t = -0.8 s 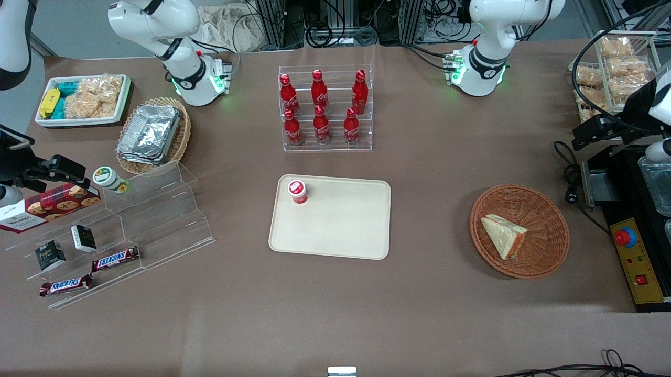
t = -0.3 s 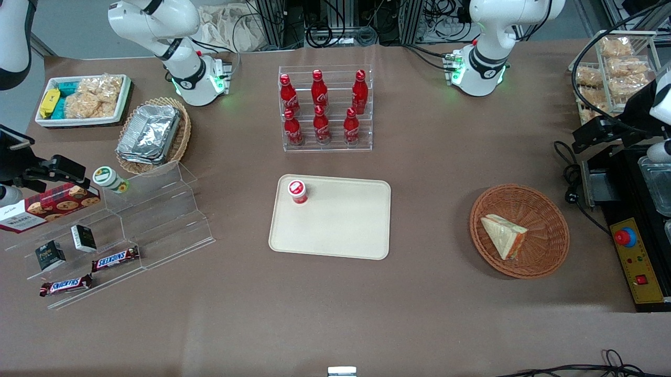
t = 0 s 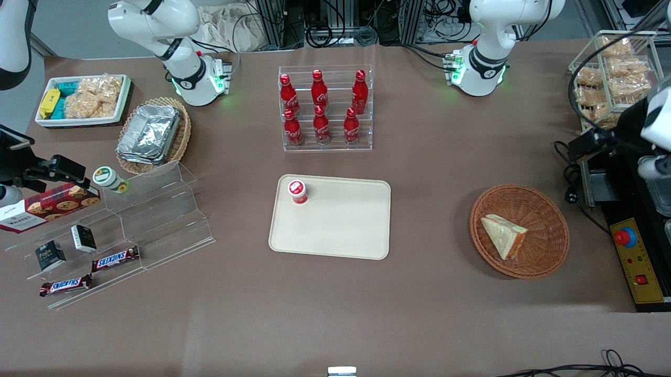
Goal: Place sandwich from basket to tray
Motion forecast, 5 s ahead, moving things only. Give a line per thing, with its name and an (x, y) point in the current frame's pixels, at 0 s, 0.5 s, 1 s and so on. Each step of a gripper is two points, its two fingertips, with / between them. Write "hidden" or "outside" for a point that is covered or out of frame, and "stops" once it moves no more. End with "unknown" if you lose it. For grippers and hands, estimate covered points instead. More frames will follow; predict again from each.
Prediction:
triangular sandwich: (504, 235) (504, 235) (504, 235) (506, 235) (508, 235) (520, 226) (524, 188) (468, 152) (410, 170) hidden hidden
gripper: (573, 164)/(615, 157) (547, 216)/(582, 207) (521, 236)/(550, 226) (511, 242)/(538, 232) (515, 241)/(526, 237) (533, 236)/(538, 234) (550, 181)/(556, 180) (471, 140)/(477, 138) (409, 189)/(414, 187) (379, 212)/(384, 211) (376, 214)/(381, 212)

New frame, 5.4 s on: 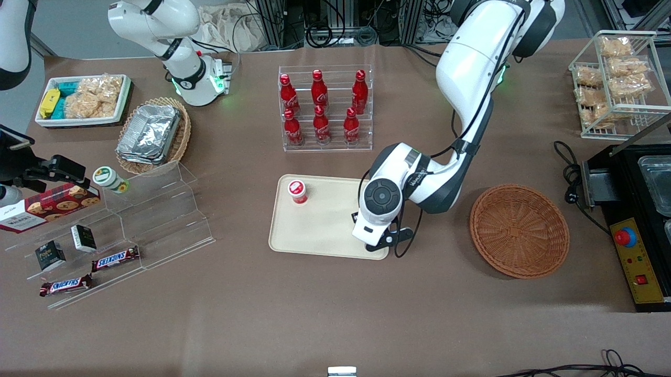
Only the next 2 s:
gripper: (369, 220)/(386, 214) (370, 233)/(399, 217) (436, 218)/(466, 196) (508, 197)/(543, 179) (563, 167)/(605, 159)

